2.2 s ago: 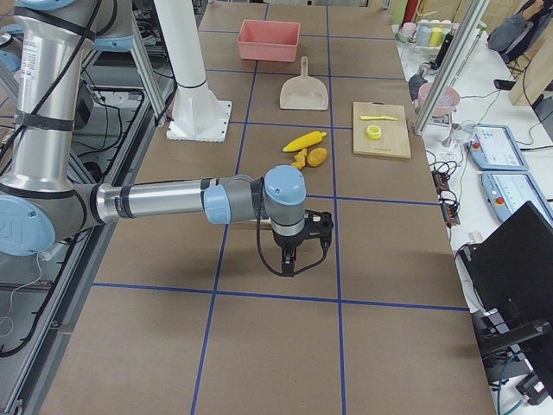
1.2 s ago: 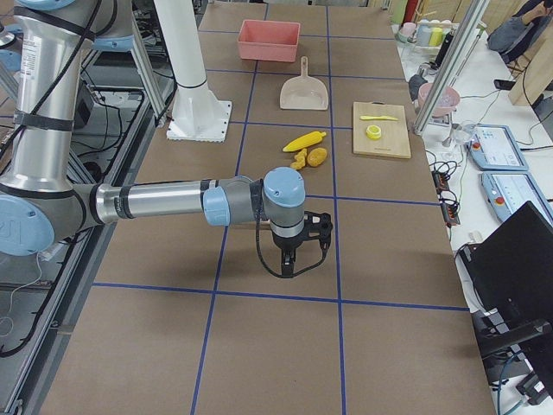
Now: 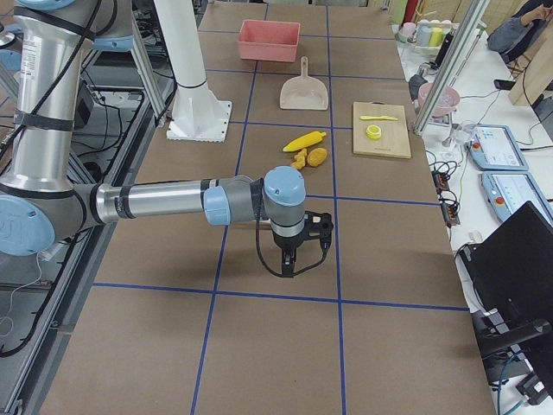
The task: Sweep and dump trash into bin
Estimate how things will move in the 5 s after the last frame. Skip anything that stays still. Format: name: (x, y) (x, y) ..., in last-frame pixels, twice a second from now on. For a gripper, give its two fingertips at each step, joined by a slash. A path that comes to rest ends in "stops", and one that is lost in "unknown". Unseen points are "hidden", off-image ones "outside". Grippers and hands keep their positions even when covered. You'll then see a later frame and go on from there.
robot's left gripper: outside/(310, 7) outside/(311, 7) outside/(311, 7) outside/(312, 7) outside outside (332, 10)/(324, 17) (330, 25)/(316, 31) (325, 38)/(308, 40) (321, 57)/(304, 57) (315, 70)/(298, 69)
robot's right gripper: (292, 245)/(290, 274) (291, 248)/(289, 277) (283, 245)/(279, 273) (277, 227)/(271, 255) (265, 209)/(258, 234) (254, 206)/(249, 228) (264, 207)/(260, 228) (273, 211)/(270, 231) (270, 214)/(267, 233) (265, 213)/(263, 231) (263, 217)/(262, 229)

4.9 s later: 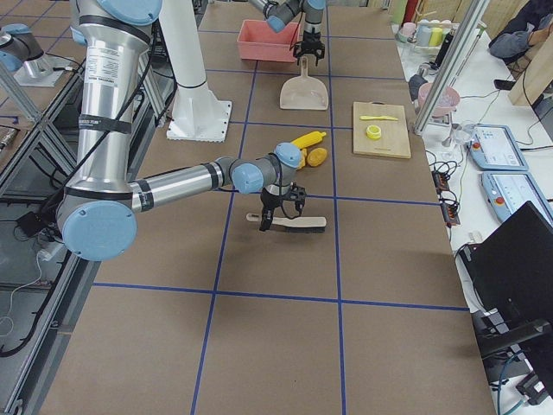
beige hand brush with black bristles: (290, 223) (292, 223) (294, 221) (301, 212) (309, 201) (315, 182) (319, 169) (316, 170) (313, 172) (306, 168) (298, 162)
beige dustpan: (304, 90) (304, 90) (304, 90) (306, 88) (308, 86) (313, 80) (316, 79) (315, 91) (315, 103) (313, 109) (310, 114)
robot's left gripper: (316, 68)/(299, 67) (314, 73)/(298, 72) (314, 76)/(299, 75) (308, 77)/(302, 77) (309, 75)/(303, 75) (311, 66)/(306, 66) (314, 66)/(308, 66) (315, 76)/(309, 76) (314, 86)/(308, 86) (311, 92)/(305, 92) (310, 95)/(305, 94)
robot's right gripper: (264, 215)/(262, 230) (263, 220)/(262, 226) (266, 216)/(265, 222) (277, 207)/(277, 212) (282, 198)/(282, 204) (288, 183)/(290, 189) (294, 167)/(295, 173) (288, 161)/(288, 167) (284, 169)/(284, 176) (281, 165)/(281, 172) (273, 158)/(273, 164)

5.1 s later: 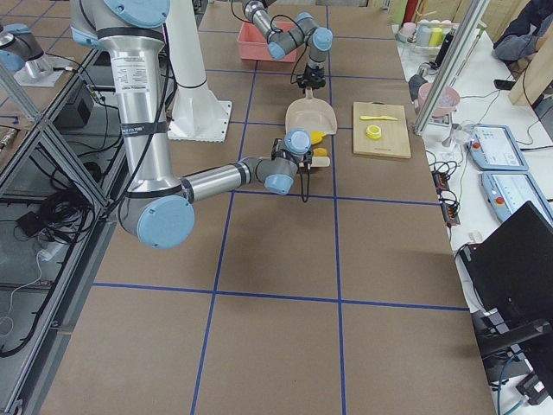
beige hand brush with black bristles: (297, 162) (297, 165) (294, 166) (292, 164) (291, 160) (294, 153) (296, 144) (297, 135) (299, 126) (306, 121) (314, 129)
orange-brown toy potato: (317, 156) (317, 156) (317, 156) (318, 155) (320, 152) (324, 145) (327, 141) (330, 136) (333, 132) (332, 133) hidden
robot's right gripper: (273, 159)/(273, 165) (273, 160)/(273, 167) (270, 162)/(270, 169) (265, 163)/(265, 169) (267, 157)/(267, 164) (270, 150)/(271, 156) (274, 138)/(274, 145) (275, 129)/(275, 134) (277, 119)/(276, 125) (282, 113)/(281, 119) (295, 127)/(295, 133)

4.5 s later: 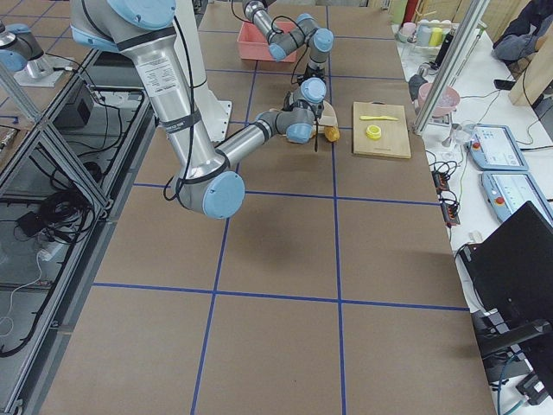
beige hand brush with black bristles: (306, 121) (314, 129) (322, 136) (313, 135) (312, 130) (311, 124) (314, 123) (317, 130) (313, 141) (302, 140) (292, 139)
orange-brown toy potato: (332, 133) hidden hidden hidden hidden hidden hidden hidden hidden hidden (321, 118)
robot's right gripper: (282, 113)/(281, 119) (295, 127)/(295, 133) (298, 141)/(300, 147) (290, 142)/(292, 147) (294, 136)/(296, 141) (290, 132)/(291, 137) (288, 125)/(290, 131) (300, 130)/(301, 137) (287, 133)/(286, 139) (272, 133)/(271, 139) (266, 133)/(265, 139)

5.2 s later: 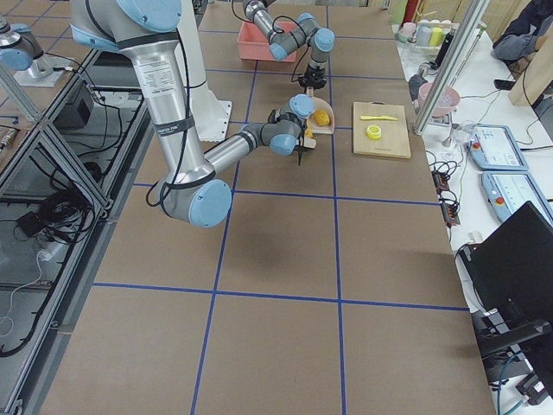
beige hand brush with black bristles: (288, 139) (290, 131) (292, 123) (296, 120) (300, 117) (313, 123) (327, 129) (339, 140) (346, 154) (348, 163) (351, 172)
beige dustpan: (309, 113) (310, 113) (310, 113) (311, 113) (313, 112) (315, 107) (317, 103) (327, 87) (342, 59) (344, 36) (346, 12)
yellow toy corn cob: hidden hidden hidden hidden hidden hidden hidden (314, 92) (329, 63) (332, 40) (335, 17)
orange-brown toy potato: (321, 118) (323, 117) (325, 116) (327, 115) (329, 115) hidden hidden hidden (357, 60) (358, 35) (359, 10)
tan toy ginger root: (306, 132) (309, 125) (312, 118) (315, 115) (318, 113) hidden hidden hidden (344, 63) (346, 39) (348, 15)
robot's left gripper: (312, 95)/(306, 94) (312, 95)/(306, 94) (312, 94)/(307, 93) (314, 95)/(308, 94) (318, 96)/(312, 95) (319, 97)/(314, 96) (323, 92)/(317, 92) (328, 85)/(322, 85) (338, 56)/(332, 56) (344, 29)/(338, 30) (329, 13)/(325, 14)
robot's right gripper: (264, 130)/(263, 136) (266, 124)/(266, 129) (270, 116)/(269, 121) (274, 109)/(273, 114) (278, 106)/(277, 112) (289, 100)/(287, 105) (305, 109)/(303, 115) (311, 131)/(310, 138) (317, 146)/(316, 153) (328, 163)/(329, 170) (329, 175)/(330, 182)

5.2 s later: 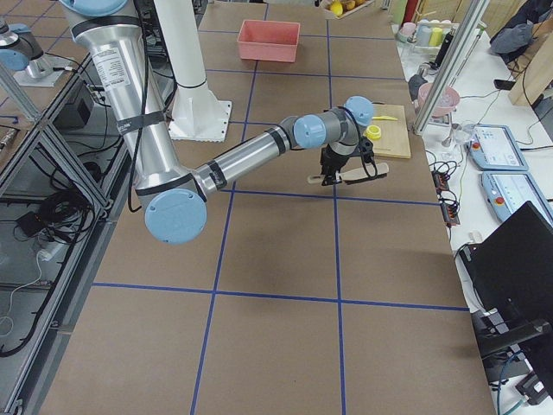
beige hand brush with black bristles: (352, 176) (323, 209) (312, 248) (306, 277) (306, 280) (307, 283) (305, 285) (299, 288) stops
beige dustpan: (347, 3) hidden hidden hidden hidden hidden (277, 0) (273, 2) (268, 5) (263, 7) (258, 10)
yellow toy corn cob: (336, 8) hidden hidden hidden hidden hidden (267, 2) (264, 4) (258, 7) (253, 10) (248, 13)
orange-brown toy potato: (359, 1) hidden hidden hidden hidden hidden hidden (284, 1) (279, 4) (274, 9) (270, 14)
tan toy ginger root: (349, 5) hidden hidden hidden hidden hidden (278, 2) (275, 4) (269, 8) (264, 11) (260, 14)
robot's left gripper: (322, 7)/(318, 8) outside outside outside outside outside outside outside outside outside outside
robot's right gripper: (321, 179)/(323, 186) (293, 210)/(295, 216) (279, 242)/(280, 249) (274, 276)/(274, 284) (276, 276)/(275, 284) (277, 277)/(276, 285) (277, 277)/(277, 285) (278, 270)/(277, 289) (289, 259)/(289, 285) (313, 258)/(314, 284) (320, 265)/(319, 294)

